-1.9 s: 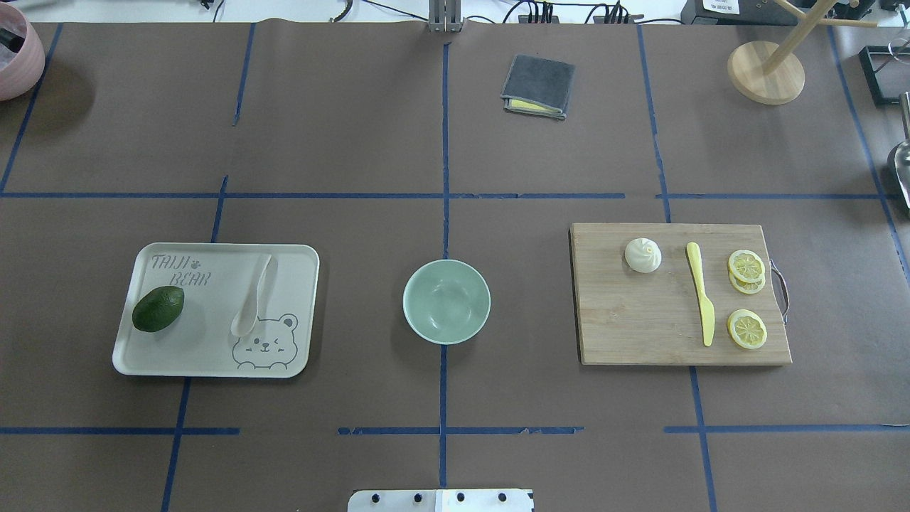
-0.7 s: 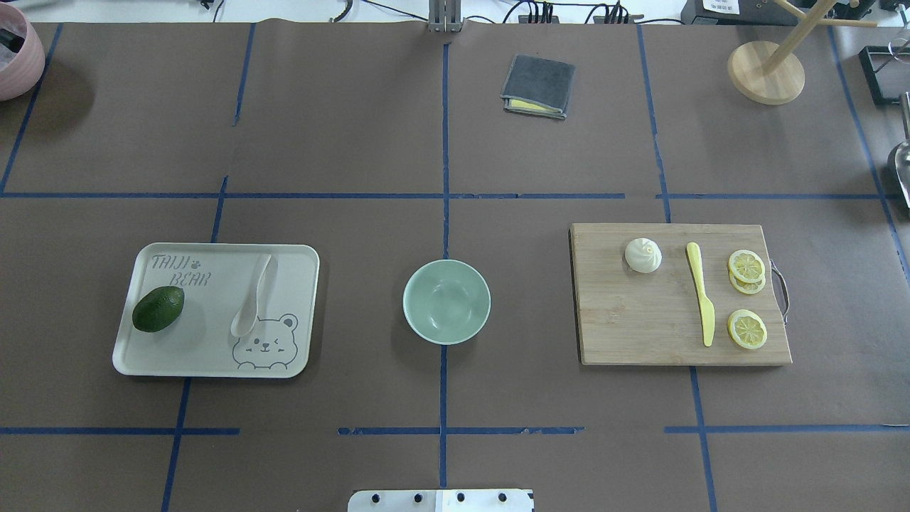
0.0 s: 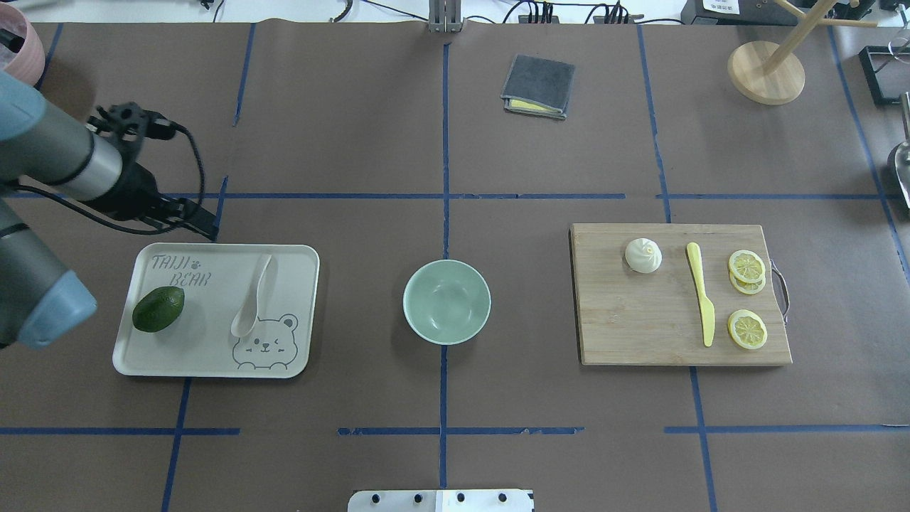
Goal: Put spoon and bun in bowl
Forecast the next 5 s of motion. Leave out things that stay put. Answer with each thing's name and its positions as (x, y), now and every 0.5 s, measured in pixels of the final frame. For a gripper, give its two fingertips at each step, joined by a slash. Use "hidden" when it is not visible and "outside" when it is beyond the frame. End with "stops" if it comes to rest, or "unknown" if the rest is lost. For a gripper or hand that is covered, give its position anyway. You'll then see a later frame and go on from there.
white soup spoon: (250, 300) (250, 300) (250, 300) (250, 300) (252, 300) (263, 294) (348, 262) (428, 259) (445, 290) stops
robot's left gripper: (162, 224)/(210, 235) (225, 262)/(272, 271) (228, 265)/(271, 274) (237, 275)/(276, 284) (254, 281)/(263, 283) (296, 261)/(305, 262) (389, 228)/(398, 228) (437, 244)/(446, 244) (405, 244)/(445, 244) (305, 204)/(358, 215) (234, 193)/(287, 208)
robot's right gripper: outside outside outside outside outside outside outside (907, 227)/outside (874, 234)/outside (754, 243)/(799, 236) (639, 263)/(686, 261)

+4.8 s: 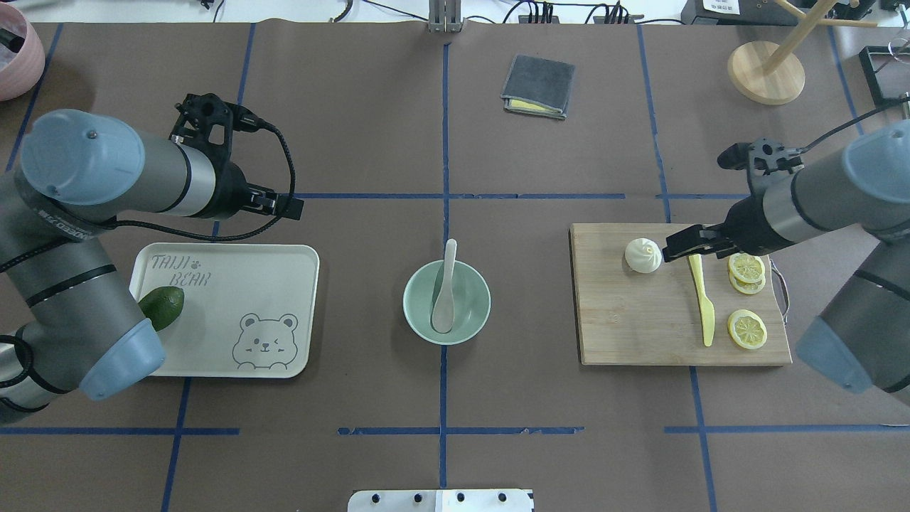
white steamed bun: (643, 255) (643, 255) (643, 255) (643, 257) (534, 275) (483, 291) (442, 306) (436, 312) stops
robot's left gripper: (245, 194)/(298, 208) (230, 193)/(283, 207) (231, 194)/(284, 208) (232, 193)/(285, 207) (221, 193)/(274, 208) (214, 195)/(268, 210) (215, 194)/(268, 209) (214, 195)/(267, 209) (212, 195)/(266, 210) (186, 199)/(239, 217) (50, 157)/(99, 187)
robot's right gripper: (664, 256)/(712, 253) (614, 262)/(660, 259) (614, 257)/(657, 254) (615, 255)/(637, 254) (528, 262)/(535, 262) (447, 303)/(456, 304) (431, 304)/(459, 307) (421, 301)/(464, 307) (420, 301)/(463, 307) (487, 276)/(530, 283) (688, 219)/(729, 222)

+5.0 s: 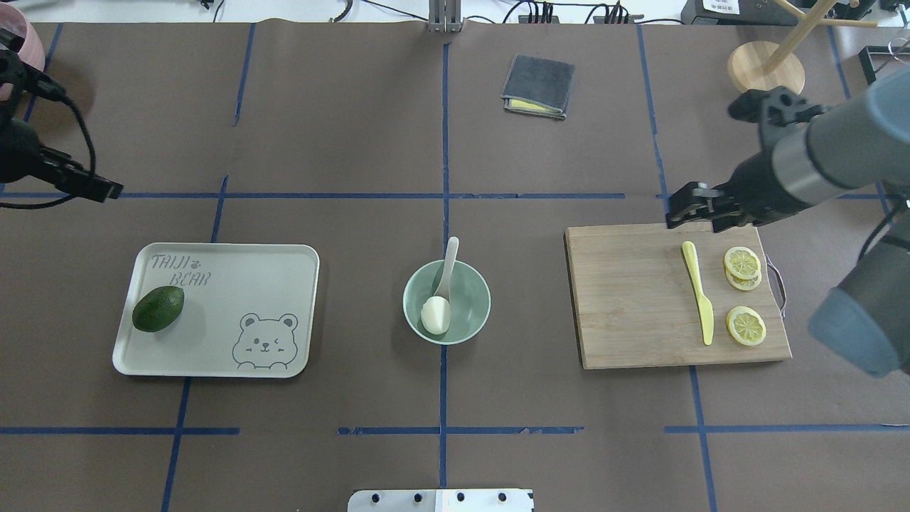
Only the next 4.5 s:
robot's left gripper: (62, 160)/(111, 189) outside outside outside outside outside outside outside outside outside
robot's right gripper: (671, 223)/(713, 226) (896, 208)/outside outside outside outside outside outside outside stops

